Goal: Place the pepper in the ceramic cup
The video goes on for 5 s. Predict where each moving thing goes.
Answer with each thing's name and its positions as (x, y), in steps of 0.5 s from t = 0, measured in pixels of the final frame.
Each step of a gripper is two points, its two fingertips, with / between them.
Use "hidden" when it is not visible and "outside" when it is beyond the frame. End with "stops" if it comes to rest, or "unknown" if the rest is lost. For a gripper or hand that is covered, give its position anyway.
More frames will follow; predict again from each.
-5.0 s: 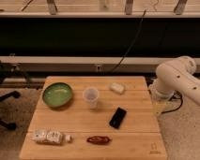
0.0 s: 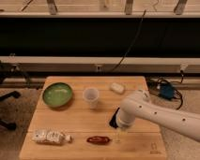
robot's right gripper: (117, 142)/(116, 119) (114, 144)/(113, 121) (112, 145)/(110, 123) (110, 146)/(108, 124) (110, 147)/(107, 125) (107, 147)/(103, 124) (106, 152)/(101, 128) (105, 154)/(100, 131) (104, 150)/(101, 137) (103, 147)/(102, 139) (103, 146)/(102, 140)

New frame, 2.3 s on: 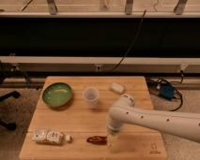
robot's right gripper: (109, 147)/(106, 124) (106, 150)/(102, 126) (105, 154)/(100, 130) (105, 152)/(100, 134) (103, 146)/(102, 140) (104, 148)/(102, 138) (103, 144)/(103, 141) (104, 144)/(103, 140) (104, 144)/(103, 140) (105, 146)/(103, 138) (106, 144)/(104, 138)

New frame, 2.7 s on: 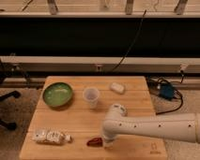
dark red pepper: (98, 142) (99, 142) (100, 142) (100, 141) (101, 141) (101, 141) (102, 141) (102, 141) (103, 141) stops
robot's right gripper: (103, 146)/(102, 140) (104, 144)/(103, 140) (104, 144)/(103, 140) (105, 143)/(104, 139) (106, 146)/(104, 137) (106, 144)/(105, 138) (107, 142)/(106, 137) (109, 142)/(107, 136) (110, 149)/(106, 132) (111, 151)/(107, 130) (110, 146)/(108, 135)

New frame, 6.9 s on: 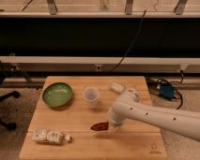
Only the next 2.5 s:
dark red pepper: (102, 126) (98, 113) (96, 104) (95, 96) (94, 91) (95, 90)
robot's right gripper: (108, 129)/(108, 127) (104, 115)/(103, 113) (101, 102)/(101, 101) (100, 97)/(100, 96) (100, 91)/(100, 90) (102, 92)/(100, 87)

